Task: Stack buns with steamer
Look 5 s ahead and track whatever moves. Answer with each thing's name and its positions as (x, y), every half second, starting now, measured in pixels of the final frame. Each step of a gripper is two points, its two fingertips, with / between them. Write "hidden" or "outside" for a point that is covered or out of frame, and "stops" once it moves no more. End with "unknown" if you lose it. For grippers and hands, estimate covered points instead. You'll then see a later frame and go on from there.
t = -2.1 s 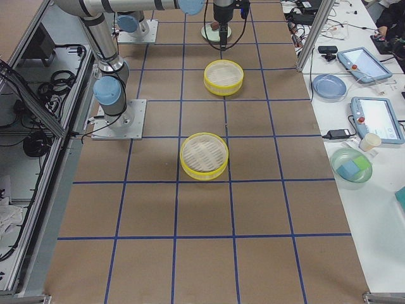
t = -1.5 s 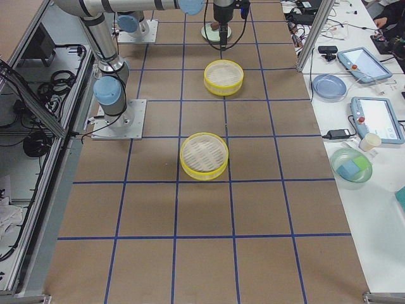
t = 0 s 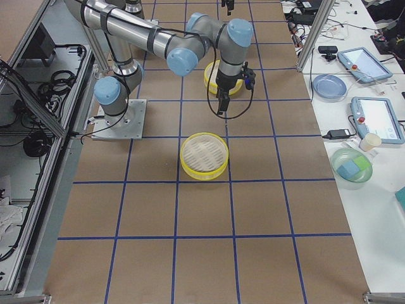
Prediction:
yellow steamer tier: (204, 156) (204, 156) (204, 156) (204, 156) (206, 156) (212, 153) (216, 145) (218, 129) (220, 113) (222, 102) (225, 93)
white bun: hidden hidden (222, 35) (222, 35) (223, 34) (226, 30) (230, 20) hidden hidden hidden hidden
robot's left gripper: (224, 8)/(229, 16) (226, 18)/(232, 26) (225, 27)/(231, 34) (222, 31)/(227, 37) (223, 34)/(225, 36) (227, 27)/(228, 28) (232, 19)/(233, 20) (233, 33)/(233, 33) (232, 50)/(232, 51) (229, 62)/(230, 63) (224, 61)/(229, 67)
robot's right gripper: (218, 99)/(219, 114) (212, 133)/(213, 149) (206, 158)/(207, 171) (209, 168)/(211, 178) (212, 172)/(214, 178) (216, 172)/(216, 174) (221, 162)/(221, 164) (224, 138)/(224, 140) (224, 127)/(224, 128) (227, 116)/(227, 118) (229, 106)/(229, 108)

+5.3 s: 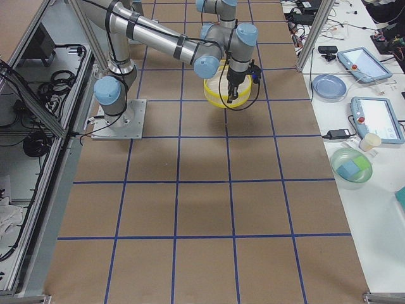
yellow steamer tier: (227, 87) (227, 81) (227, 75) (226, 72) (226, 70) (226, 69) (226, 68) (227, 65) (226, 66) (224, 67) (222, 68)
robot's left gripper: (222, 57)/(229, 64) (229, 40)/(235, 45) (231, 12)/(236, 17) (228, 1)/(232, 7) outside/(229, 7) (219, 7)/(224, 14) (218, 17)/(223, 24) (213, 22)/(218, 30) (215, 26)/(217, 29) (219, 24)/(219, 26) (227, 22)/(227, 23)
robot's right gripper: (229, 101)/(229, 103) (228, 95)/(228, 96) (226, 85)/(226, 86) (228, 82)/(228, 83) (227, 81)/(227, 82) (225, 82)/(225, 83) (224, 82)/(224, 83) (228, 79)/(228, 80) (226, 78)/(226, 79) (225, 79)/(225, 80) (223, 81)/(224, 82)

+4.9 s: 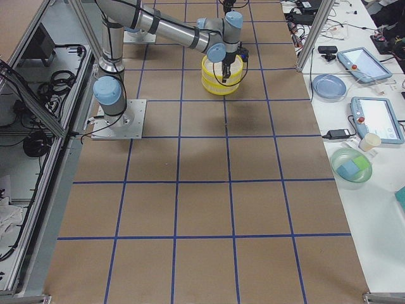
robot's left gripper: (226, 21)/(227, 22) (228, 25)/(229, 25) (227, 27)/(227, 28) (223, 35)/(224, 36) (220, 44)/(220, 44) (218, 52)/(220, 54) (216, 50)/(221, 56) (216, 49)/(222, 56) (216, 48)/(222, 55) (216, 49)/(222, 55) (219, 43)/(225, 50)
robot's right gripper: (224, 81)/(224, 82) (223, 80)/(224, 83) (227, 59)/(228, 68) (224, 31)/(226, 42) (223, 32)/(224, 43) (224, 33)/(223, 45) stops

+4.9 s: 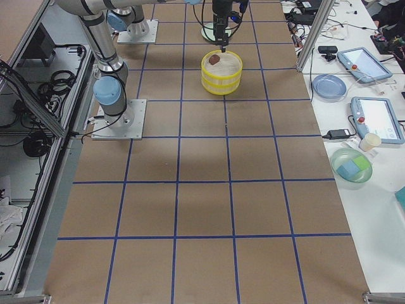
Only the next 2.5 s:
robot's left gripper: (218, 45)/(224, 52) (223, 25)/(228, 31) outside/(225, 7) outside stops

